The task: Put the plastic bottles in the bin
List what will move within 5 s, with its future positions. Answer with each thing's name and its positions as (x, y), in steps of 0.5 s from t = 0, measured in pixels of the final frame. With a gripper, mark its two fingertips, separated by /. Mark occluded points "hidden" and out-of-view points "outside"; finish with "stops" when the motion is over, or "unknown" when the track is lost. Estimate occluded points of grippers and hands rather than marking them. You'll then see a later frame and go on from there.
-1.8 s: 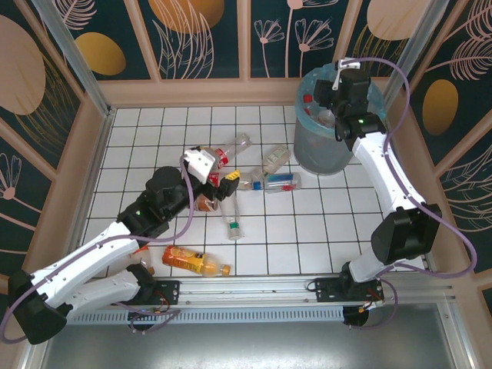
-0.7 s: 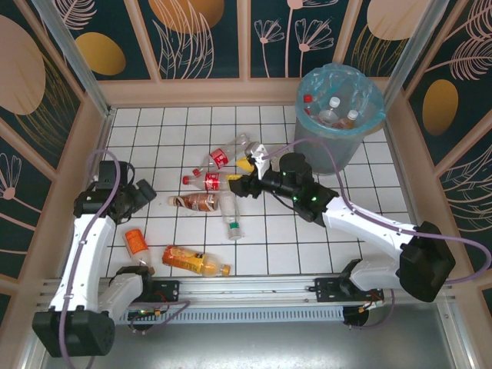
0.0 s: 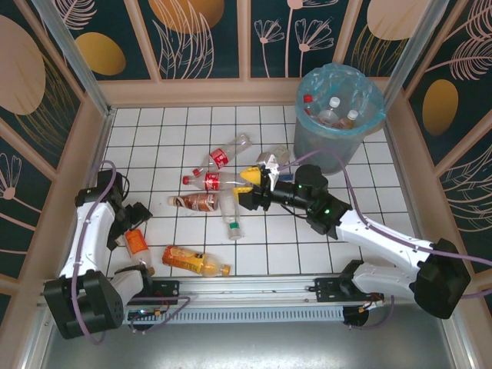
clear bottle with orange label and brown cap: (139, 251) (139, 251) (148, 251) (143, 216) (138, 129) (185, 99) (177, 90) (185, 104) (227, 93) (268, 82) (310, 71)
robot's left gripper: (120, 242)/(143, 221) (123, 245)/(146, 229) (136, 250)/(151, 237) (128, 217)/(139, 205) (127, 125)/(130, 112) (179, 100)/(176, 88) (174, 92)/(167, 81) (181, 104)/(174, 94) (184, 107)/(176, 96) (144, 111)/(148, 91) (203, 110)/(232, 110)
robot's right gripper: (233, 190)/(241, 176) (236, 193)/(243, 178) (238, 197)/(245, 182) (239, 195)/(246, 180) (235, 176)/(242, 159) (213, 148)/(222, 130) (204, 121)/(216, 103) (203, 114)/(215, 96) (203, 107)/(208, 99) (226, 83)/(235, 76) (308, 51)/(321, 51)

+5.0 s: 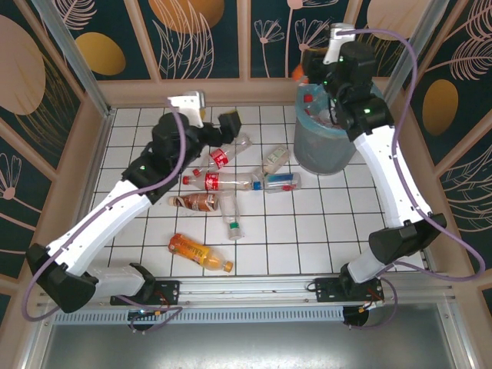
clear bottle with orange label and brown cap: (310, 71) (350, 115) (354, 120) (354, 120) (357, 115) (350, 127) (361, 168) hidden hidden hidden hidden
grey bin with blue liner: (336, 118) (336, 118) (337, 118) (336, 118) (347, 112) (341, 118) (344, 155) (354, 166) stops
robot's left gripper: (204, 110)/(233, 110) (213, 120)/(243, 126) (213, 131)/(243, 136) (213, 133)/(242, 138) (213, 133)/(242, 138) (199, 131)/(230, 141) (191, 134)/(222, 148) (197, 144)/(223, 164) (202, 214)/(204, 243) (198, 233)/(195, 262) (194, 238)/(194, 256)
robot's right gripper: (309, 51)/(323, 51) (349, 87)/(361, 88) (349, 112)/(360, 114) (348, 106)/(361, 109) (338, 106)/(355, 110) (327, 99)/(345, 102) (336, 87)/(356, 90) (333, 101)/(352, 104) (310, 96)/(331, 93) (289, 110)/(309, 104) (287, 111)/(307, 104)

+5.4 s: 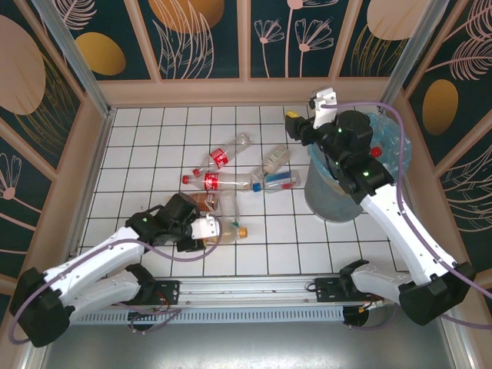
yellow-orange juice bottle: (213, 232) (225, 182) (233, 179) (236, 178) (236, 179) (257, 159) (310, 122) (339, 144) (342, 157) (339, 160) (331, 156)
robot's left gripper: (203, 226)/(205, 241) (217, 176)/(225, 191) (235, 173)/(240, 189) (236, 174)/(241, 190) (235, 176)/(240, 191) (216, 163)/(235, 196) (214, 145)/(238, 172) (219, 145)/(242, 173) (221, 148)/(243, 176) (221, 152)/(243, 178) (221, 153)/(242, 179)
robot's right gripper: (289, 112)/(309, 104) (274, 145)/(287, 121) (254, 184)/(257, 152) (245, 183)/(245, 162) (245, 177)/(245, 165) (254, 158)/(256, 151) (330, 98)/(340, 95) (349, 108)/(359, 107) (348, 124)/(356, 123) (344, 133)/(351, 133) (341, 125)/(348, 125)

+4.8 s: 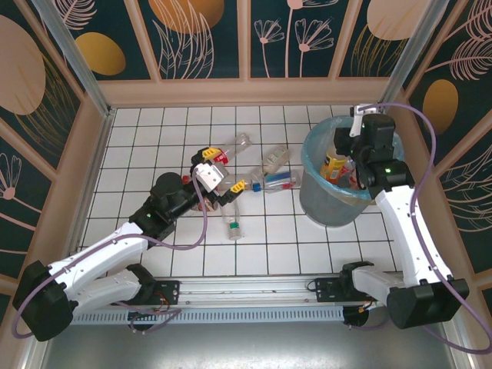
yellow-orange juice bottle: (335, 160) (326, 153) stops
robot's left gripper: (221, 152)/(242, 179) (221, 153)/(242, 179) (221, 154)/(242, 180) (218, 152)/(240, 178) (215, 153)/(238, 176) (190, 153)/(217, 157) (183, 164)/(208, 160) (142, 158)/(170, 148) (140, 164)/(169, 156) stops
robot's right gripper: (341, 131)/(348, 131) (332, 131)/(338, 131) (327, 141)/(333, 141) (328, 130)/(344, 130) (325, 123)/(336, 123) (279, 137)/(289, 130) (245, 159)/(255, 149) (215, 168)/(225, 158) (201, 184)/(211, 172) (202, 186)/(211, 173) (206, 193)/(215, 178)

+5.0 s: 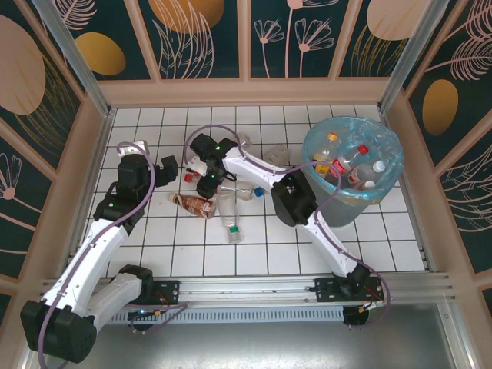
clear cola bottle with red label: (219, 185) (214, 175) (271, 151) (327, 127) (342, 125) (330, 138) (323, 147) (323, 149) (324, 153) (325, 157) (327, 161)
robot's left gripper: (139, 166)/(168, 159) (139, 165)/(168, 159) (162, 141)/(186, 140) (251, 134)/(270, 148) (254, 137)/(274, 151) (251, 136)/(272, 151) (249, 136)/(272, 151) (249, 140)/(271, 155) stops
robot's right gripper: (206, 193)/(215, 178) (202, 179)/(209, 167) (206, 111)/(219, 97) (328, 101)/(350, 97) (328, 133)/(345, 132) (322, 139)/(342, 136) (328, 114)/(345, 116) (319, 108)/(335, 112) (317, 112)/(332, 115) (319, 114)/(328, 116) (327, 130)/(335, 131)

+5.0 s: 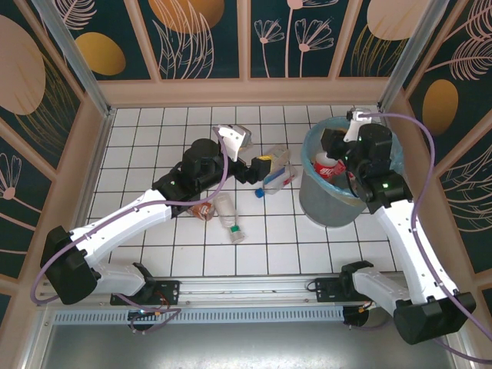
clear cola bottle with red label: (327, 161) (328, 163) (328, 164) (328, 163) (327, 160) (321, 155) (319, 154) (319, 154) hidden hidden (319, 157)
clear cola bottle with red label: (223, 155) (223, 155) (223, 155) (223, 155) (223, 155) (223, 155) (223, 155) (223, 154) (222, 151) (219, 143) (217, 110)
robot's left gripper: (248, 142)/(270, 157) (248, 142)/(270, 157) (248, 143)/(270, 158) (247, 144)/(270, 159) (244, 142)/(268, 157) (224, 123)/(253, 133) (188, 116)/(213, 110) (200, 137)/(222, 146) (211, 151)/(226, 158) (212, 153)/(223, 158) (217, 111)/(231, 123)
robot's right gripper: (327, 131)/(335, 131) (323, 137)/(331, 137) (331, 139)/(339, 140) (334, 139)/(342, 140) (322, 147)/(342, 150) (338, 123)/(359, 126) (281, 127)/(298, 125) (247, 139)/(264, 134) (255, 135)/(273, 129) (257, 134)/(276, 128) (259, 115)/(282, 108)

